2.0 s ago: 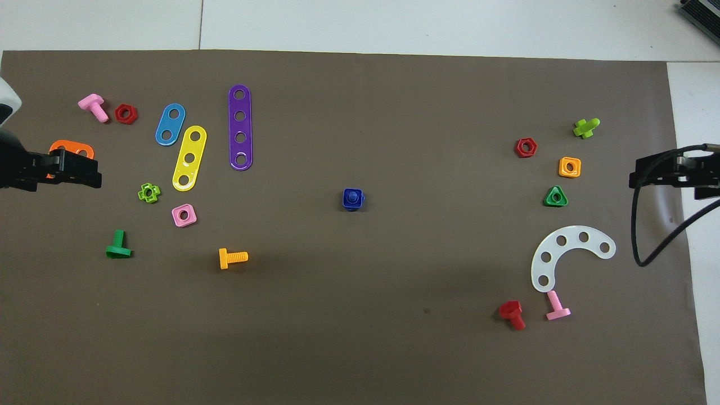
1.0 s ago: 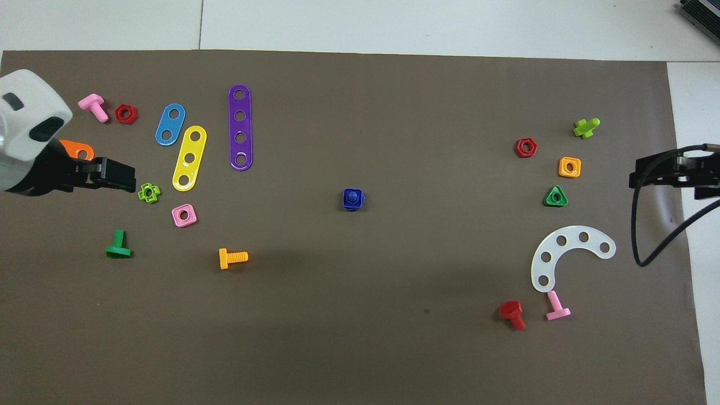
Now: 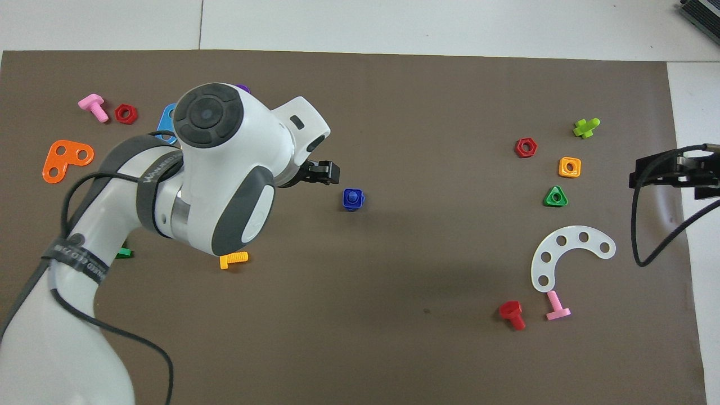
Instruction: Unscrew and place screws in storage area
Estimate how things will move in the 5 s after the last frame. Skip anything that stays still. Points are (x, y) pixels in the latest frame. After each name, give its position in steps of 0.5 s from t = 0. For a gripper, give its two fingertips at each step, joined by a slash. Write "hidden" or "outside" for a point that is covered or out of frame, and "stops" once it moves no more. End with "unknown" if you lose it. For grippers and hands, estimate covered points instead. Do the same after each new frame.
robot's left gripper: (324, 175)/(280, 172) (364, 177)/(325, 173) (362, 176)/(325, 171) (367, 187)/(333, 182) (365, 191)/(333, 185) (367, 195)/(337, 189) (366, 198)/(338, 192) stops

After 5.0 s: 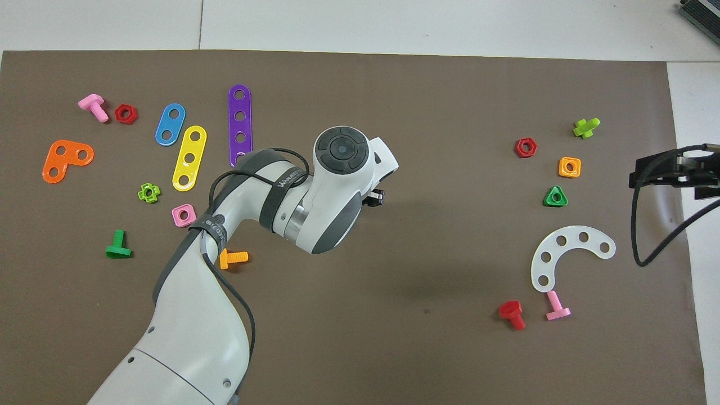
blue square nut: hidden hidden (254, 157) (224, 176) (226, 188) stops
robot's left gripper: (360, 198)/(340, 194) (343, 179)/(322, 177) (262, 155)/(241, 153) (234, 180)/(215, 175) (230, 174)/(191, 166) (144, 172)/(96, 169) (73, 187)/(12, 183) (73, 186)/(10, 183) (83, 191)/(22, 189) (89, 196)/(30, 195) (86, 198)/(27, 197)
robot's right gripper: (699, 190)/(636, 180) (699, 190)/(636, 180) (699, 190)/(636, 180) (699, 190)/(636, 180) (699, 190)/(636, 180) (699, 190)/(637, 180) (673, 193)/(613, 187) (503, 190)/(452, 181) (372, 196)/(330, 188) (372, 194)/(332, 192) (366, 198)/(336, 198)

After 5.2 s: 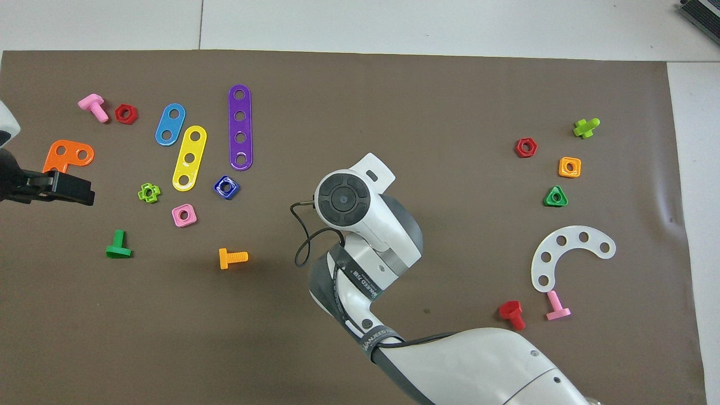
blue triangle-head screw: hidden hidden hidden hidden hidden (470, 169) (508, 184) (519, 191) stops
robot's left gripper: (83, 196)/(23, 195) (55, 181)/outside (52, 167)/outside (64, 180)/(2, 181) stops
robot's right gripper: (364, 199)/(339, 199) (360, 199)/(343, 199) (358, 198)/(342, 198) (356, 197)/(348, 197) (388, 170)/(380, 169) (481, 166)/(473, 165) (523, 181)/(515, 181) (525, 186)/(517, 186) (538, 182)/(508, 179) (629, 163)/(578, 155) (695, 200)/(636, 188)

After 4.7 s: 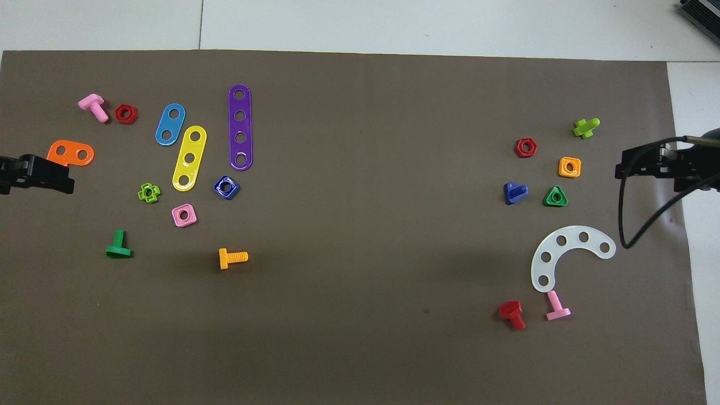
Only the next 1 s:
robot's right gripper: (680, 184)/(624, 172) (695, 198)/(636, 189) (705, 190)/(642, 184)

